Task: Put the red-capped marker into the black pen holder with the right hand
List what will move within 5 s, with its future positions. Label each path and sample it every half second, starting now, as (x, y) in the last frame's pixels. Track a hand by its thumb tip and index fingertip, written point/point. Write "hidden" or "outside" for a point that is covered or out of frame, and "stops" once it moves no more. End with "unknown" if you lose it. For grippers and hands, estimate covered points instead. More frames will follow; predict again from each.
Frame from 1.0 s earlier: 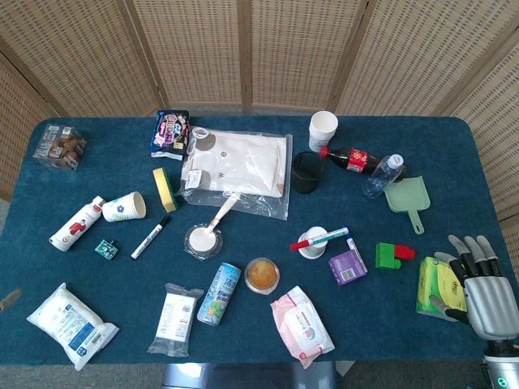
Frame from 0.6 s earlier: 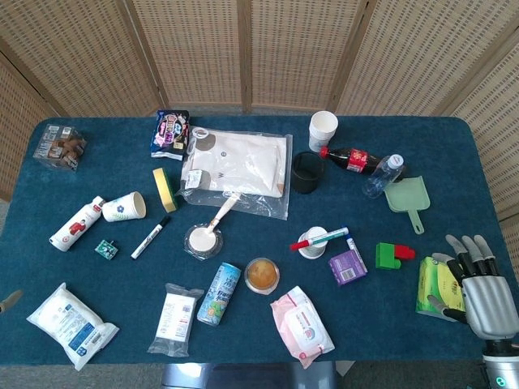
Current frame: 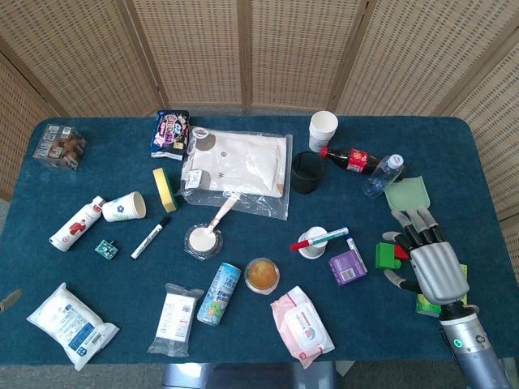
red-capped marker: (319, 239) (319, 239) (319, 239) (319, 239) (319, 239) (319, 239) (319, 239) (319, 239) (318, 239) (313, 234) (291, 211)
right robot hand: (385, 271)/(384, 236) (354, 263)/(348, 232) (331, 256)/(326, 230) (318, 244)/(313, 225) (319, 242)/(313, 226) (319, 244)/(313, 228) (318, 243)/(312, 228) (319, 244)/(315, 232) (318, 244)/(315, 233) (314, 239)/(312, 228) (290, 217)/(289, 204)

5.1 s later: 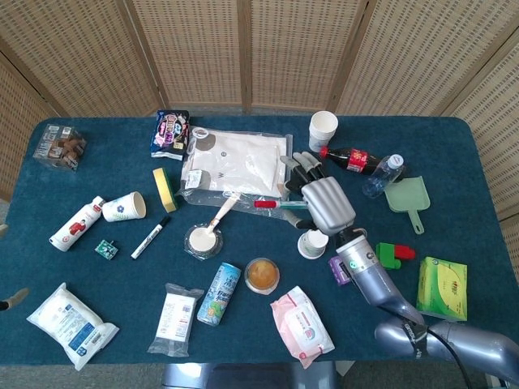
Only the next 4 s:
red-capped marker: (286, 205) (290, 162) (302, 138) (302, 139) (301, 144) (304, 167) stops
right robot hand: (285, 211)/(284, 199) (287, 169)/(286, 159) (298, 146)/(301, 136) (298, 146)/(302, 137) (297, 145)/(301, 134) (306, 147)/(310, 125) (322, 154)/(325, 127) (379, 195)/(383, 157) (433, 246)/(443, 206)

